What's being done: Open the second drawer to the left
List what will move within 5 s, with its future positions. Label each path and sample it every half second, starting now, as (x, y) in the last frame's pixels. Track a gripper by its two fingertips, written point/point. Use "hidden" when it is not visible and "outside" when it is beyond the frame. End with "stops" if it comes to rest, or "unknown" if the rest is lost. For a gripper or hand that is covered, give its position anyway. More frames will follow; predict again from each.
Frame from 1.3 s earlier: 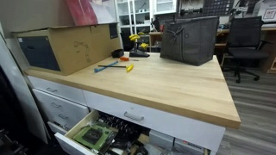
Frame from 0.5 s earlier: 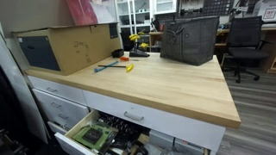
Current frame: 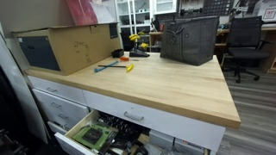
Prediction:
gripper: outside (4, 69)/outside (8, 82)/outside (3, 92)/outside (16, 96)/(17, 91) (31, 102)/(34, 95) (34, 109)/(37, 103) (37, 114)/(39, 109) (47, 117)/(47, 111) (46, 115)/(45, 109) (45, 114)/(44, 108)

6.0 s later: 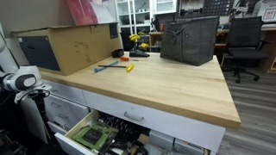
gripper: (45, 114)/(44, 108) (42, 115)/(40, 110) (37, 113)/(36, 108) (37, 114)/(40, 108) (48, 117)/(52, 110) (48, 110)/(52, 103) (48, 112)/(52, 104) (49, 112)/(52, 103) (52, 112)/(54, 103) (54, 114)/(56, 105) (55, 114)/(56, 105)

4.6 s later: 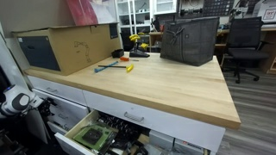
gripper: (54, 114)/(56, 105) (54, 114)/(56, 105) (53, 115)/(54, 106) (52, 116)/(51, 107) (49, 116)/(48, 109) (48, 115)/(46, 110) (48, 113)/(47, 110) (48, 113)/(47, 110) (47, 113)/(47, 109) (47, 114)/(47, 110) (45, 114)/(47, 108)

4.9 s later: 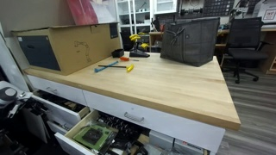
white drawer with metal handle: (56, 108) (57, 107) (57, 106) (57, 106) (57, 106) (57, 106) (57, 106) (57, 106) (57, 107) (53, 109) (47, 112)
gripper: (46, 115)/(47, 109) (42, 102)/(44, 95) (35, 94)/(38, 86) (30, 97)/(35, 88) (32, 101)/(39, 91) (33, 99)/(41, 91) (33, 100)/(41, 91) (37, 100)/(45, 92) (34, 104)/(42, 96) (17, 106)/(27, 98) (1, 105)/(12, 97)

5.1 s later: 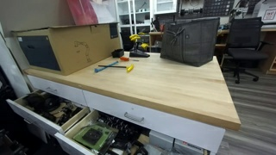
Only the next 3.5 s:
gripper: (1, 104)/(11, 95) (1, 94)/(8, 86) outside outside outside (1, 69)/outside outside (4, 70)/(0, 67)

